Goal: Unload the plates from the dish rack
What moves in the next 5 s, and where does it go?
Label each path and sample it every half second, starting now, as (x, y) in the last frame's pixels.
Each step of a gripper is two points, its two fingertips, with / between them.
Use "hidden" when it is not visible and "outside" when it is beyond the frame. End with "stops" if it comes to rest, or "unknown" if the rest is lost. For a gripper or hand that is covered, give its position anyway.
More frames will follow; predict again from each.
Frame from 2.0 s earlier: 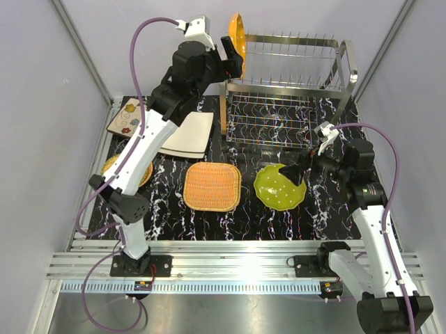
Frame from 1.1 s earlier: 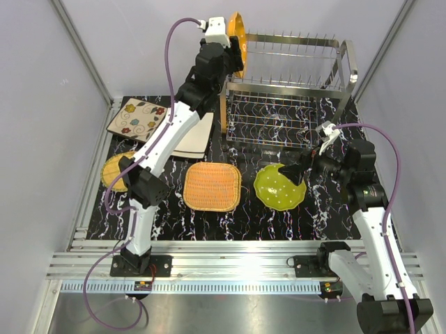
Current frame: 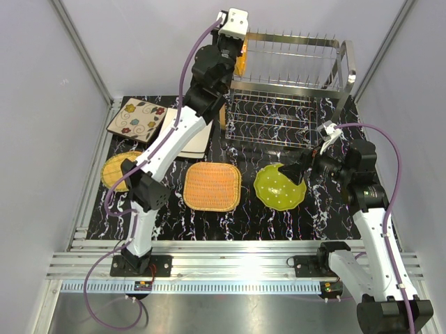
robot's left gripper: (232, 19)/(232, 19) (225, 23)/(240, 26) (225, 34)/(238, 38) (229, 40)/(237, 42) (231, 34)/(238, 37) (230, 15)/(230, 15) (199, 6)/(227, 10) (148, 61)/(182, 61) (149, 109)/(177, 110) (148, 126)/(174, 125) (147, 130)/(172, 129)
robot's right gripper: (280, 168)/(295, 158) (280, 167)/(295, 157) (280, 167)/(295, 156) (280, 167)/(295, 156) (280, 166)/(295, 156) (280, 166)/(295, 156) (280, 145)/(294, 130) (256, 61)/(268, 55) (229, 50)/(240, 49) (230, 53)/(232, 53) (234, 40)/(234, 40)

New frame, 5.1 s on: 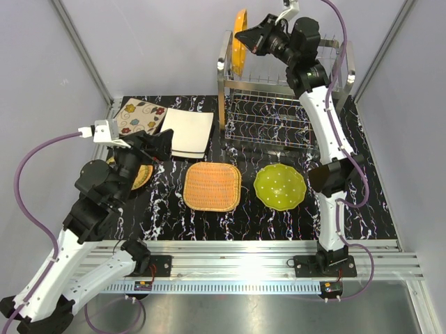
orange polka-dot plate: (239, 42) (241, 33) (240, 26) (241, 22) (240, 28) (233, 63) (225, 119) (222, 155) (223, 162) (238, 168) (259, 181)
robot's left gripper: (146, 131)/(171, 129) (146, 132)/(171, 130) (154, 129)/(178, 128) (158, 124)/(181, 123) (156, 122)/(177, 118) (146, 116)/(152, 100) (192, 134)/(196, 110) (210, 158)/(214, 134) (216, 166)/(219, 158) (228, 171)/(230, 168) (251, 182)/(253, 180)
robot's right gripper: (237, 36)/(237, 36) (244, 18)/(244, 18) (245, 11)/(245, 11) (248, 7)/(248, 7) (252, 4)/(252, 4) (246, 44)/(246, 44) (227, 117)/(227, 117) (218, 157)/(218, 157) (220, 178)/(220, 178) (240, 201)/(239, 173) (263, 173)/(278, 153)

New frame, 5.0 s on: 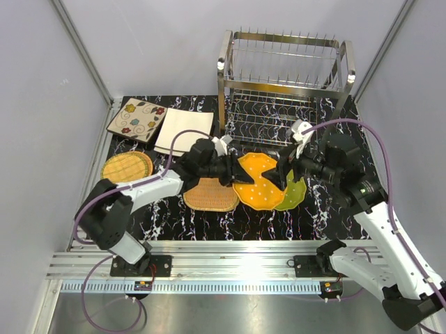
orange polka-dot plate: (259, 181) (278, 184) stops
robot's left gripper: (251, 182)/(253, 180) (269, 185)/(272, 183) (274, 182)/(277, 180) (272, 183)/(281, 181) (260, 180)/(278, 180) (254, 175)/(274, 179) (246, 159)/(267, 165) (207, 148)/(233, 154) (152, 164)/(179, 161) (142, 170)/(169, 166) (140, 173)/(166, 169)
robot's right gripper: (263, 173)/(278, 153) (274, 160)/(292, 149) (277, 159)/(296, 150) (278, 158)/(296, 150) (278, 160)/(296, 152) (278, 161)/(297, 153) (279, 162)/(297, 153) (286, 158)/(308, 150) (299, 154)/(324, 153) (316, 159)/(343, 164) (323, 166)/(350, 171)

